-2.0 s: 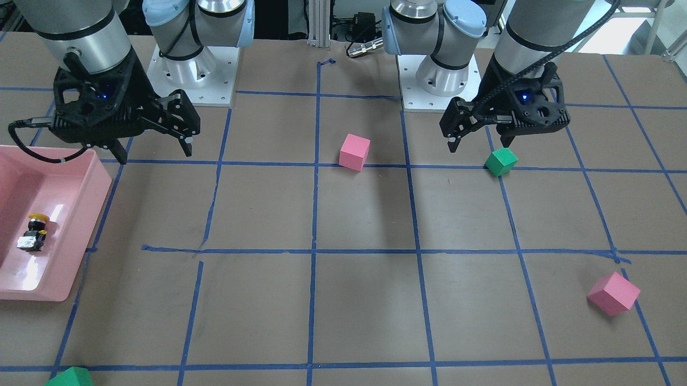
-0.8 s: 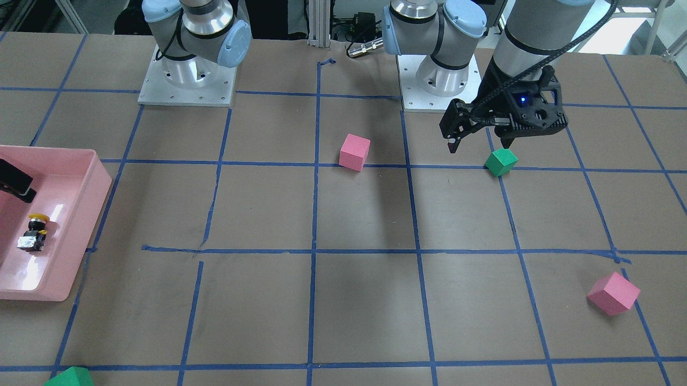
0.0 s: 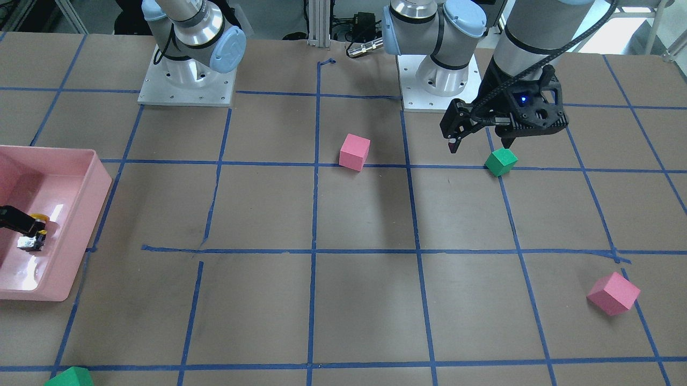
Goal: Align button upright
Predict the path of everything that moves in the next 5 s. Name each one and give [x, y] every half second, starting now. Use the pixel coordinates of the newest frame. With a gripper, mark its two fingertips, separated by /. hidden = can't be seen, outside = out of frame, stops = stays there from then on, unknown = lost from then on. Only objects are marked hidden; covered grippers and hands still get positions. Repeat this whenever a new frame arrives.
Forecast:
yellow-capped black push button: [33, 233] [33, 233] [33, 233] [33, 233] [33, 233] [33, 233] [31, 233] [25, 233] [24, 233] [66, 238] [99, 242]
robot's right gripper: [35, 233]/outside [38, 232]/outside [36, 233]/outside [36, 238]/outside [51, 237]/[12, 235] [57, 237]/[17, 239] [57, 238]/[21, 240] [49, 239]/[31, 240] [29, 239]/[10, 240] [10, 241]/outside [151, 242]/[128, 244]

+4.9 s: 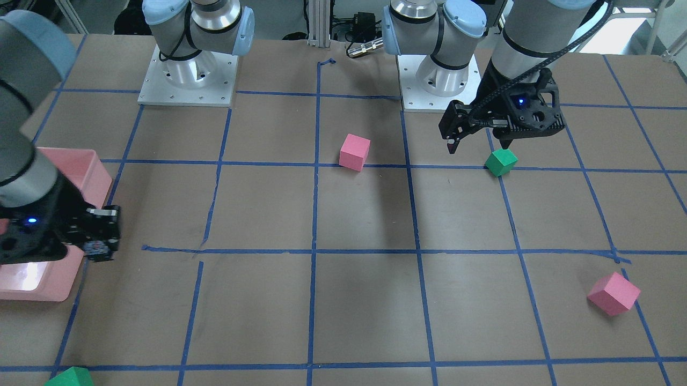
yellow-capped black push button: [99, 242] hidden hidden hidden hidden hidden hidden [327, 236] stops
robot's left gripper: [500, 146]/[452, 151] [500, 146]/[452, 151] [500, 146]/[452, 151] [500, 146]/[452, 151] [500, 146]/[452, 151] [499, 146]/[452, 151] [502, 146]/[454, 151] [500, 158]/[453, 163] [477, 198]/[434, 204] [439, 224]/[397, 228] [404, 227]/[364, 232]
robot's right gripper: [113, 244]/[90, 246] [274, 238]/[254, 239] [325, 239]/[308, 242] [333, 237]/[317, 240] [335, 235]/[319, 238] [345, 229]/[308, 237] [277, 211]/[229, 218] [194, 149]/[136, 153] [183, 142]/[123, 145] stops

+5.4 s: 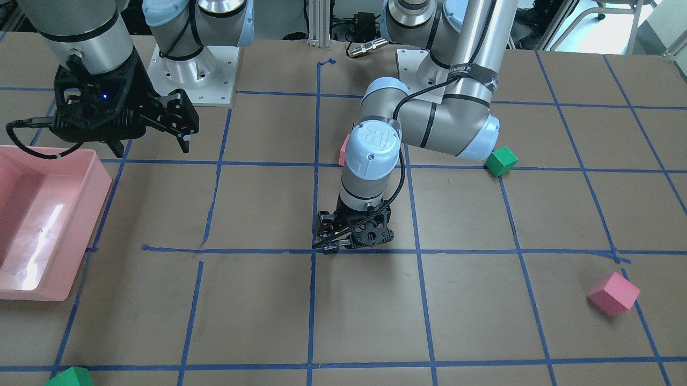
yellow-capped black push button: [327, 236] [327, 236] hidden hidden [312, 227] [310, 227] [309, 228] [308, 229] [307, 230] [307, 233] [309, 236]
robot's left gripper: [369, 230]/[332, 238] [348, 229]/[313, 238] [338, 225]/[311, 233] [319, 219]/[305, 224] [306, 214]/[294, 223] [306, 220]/[299, 232] [299, 207]/[293, 220] [299, 213]/[296, 227] [298, 218]/[296, 233] [299, 222]/[297, 238] [300, 223]/[299, 239]

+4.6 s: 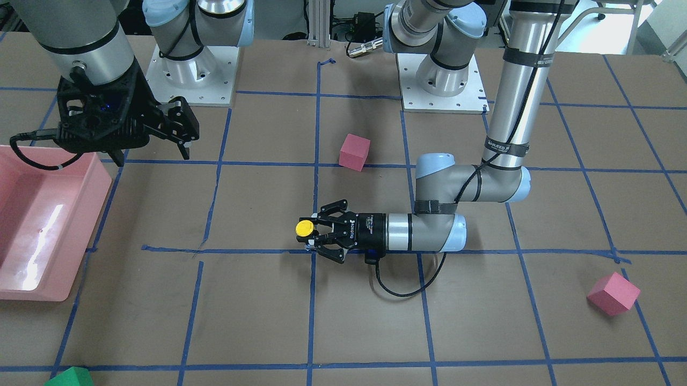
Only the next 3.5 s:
robot's left gripper: [299, 222]/[297, 238] [301, 223]/[299, 239] [302, 221]/[300, 242] [306, 220]/[303, 244] [338, 230]/[333, 266] [414, 237]/[394, 269] [510, 202]/[467, 217] [532, 152]/[481, 161]

